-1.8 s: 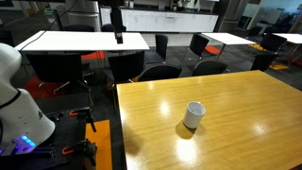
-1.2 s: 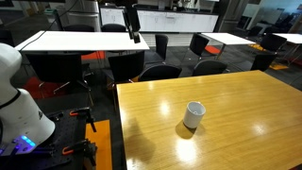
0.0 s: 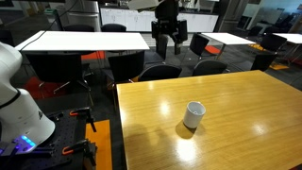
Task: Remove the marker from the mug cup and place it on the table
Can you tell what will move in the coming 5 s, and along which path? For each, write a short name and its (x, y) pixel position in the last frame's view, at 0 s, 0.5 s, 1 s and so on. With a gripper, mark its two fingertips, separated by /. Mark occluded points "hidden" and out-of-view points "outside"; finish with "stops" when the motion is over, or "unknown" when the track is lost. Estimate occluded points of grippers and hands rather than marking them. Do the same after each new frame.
gripper: (178, 54)/(162, 50) (187, 63)/(168, 59) (189, 64)/(170, 60) (195, 70)/(176, 65) (203, 76)/(184, 71) (205, 86)/(187, 79) (202, 95)/(187, 87) (199, 101)/(185, 93) (202, 103)/(187, 95) (206, 100)/(190, 92) (206, 100)/(190, 92)

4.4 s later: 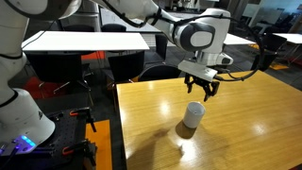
gripper: (205, 100)/(190, 93) (206, 100)/(190, 92) (205, 102)/(189, 94) (206, 102)/(193, 96) (204, 107)/(192, 101) (201, 109)/(192, 104) (202, 110)/(194, 105) (202, 113)/(194, 108) (202, 113)/(194, 108) stops

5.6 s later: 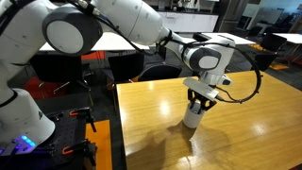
white marker with dark cap: (194, 118) (194, 118) (194, 118) (194, 118) (194, 118) (194, 118) (194, 118) (194, 118) (194, 117) (196, 114) (201, 107)
gripper: (199, 114)/(192, 109) (198, 113)/(193, 109) (196, 111)/(195, 111) (198, 111)/(195, 109) (198, 112)/(193, 109) (197, 113)/(192, 110) (195, 114)/(190, 110) (194, 113)/(191, 111) (194, 112)/(191, 110) (197, 109)/(194, 107) (203, 103)/(200, 101)

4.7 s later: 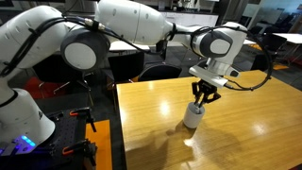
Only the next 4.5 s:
white marker with dark cap: (197, 112) (205, 103) (213, 95) (223, 105) (225, 121) (216, 133) (185, 146) (179, 143) (179, 142) (178, 148)
gripper: (200, 107)/(196, 105) (207, 99)/(203, 96) (215, 90)/(211, 88) (224, 100)/(220, 97) (223, 116)/(220, 113) (214, 127)/(212, 123) (204, 131)/(199, 123) (204, 128)/(194, 115) (200, 114)/(189, 103) (196, 107)/(183, 95)

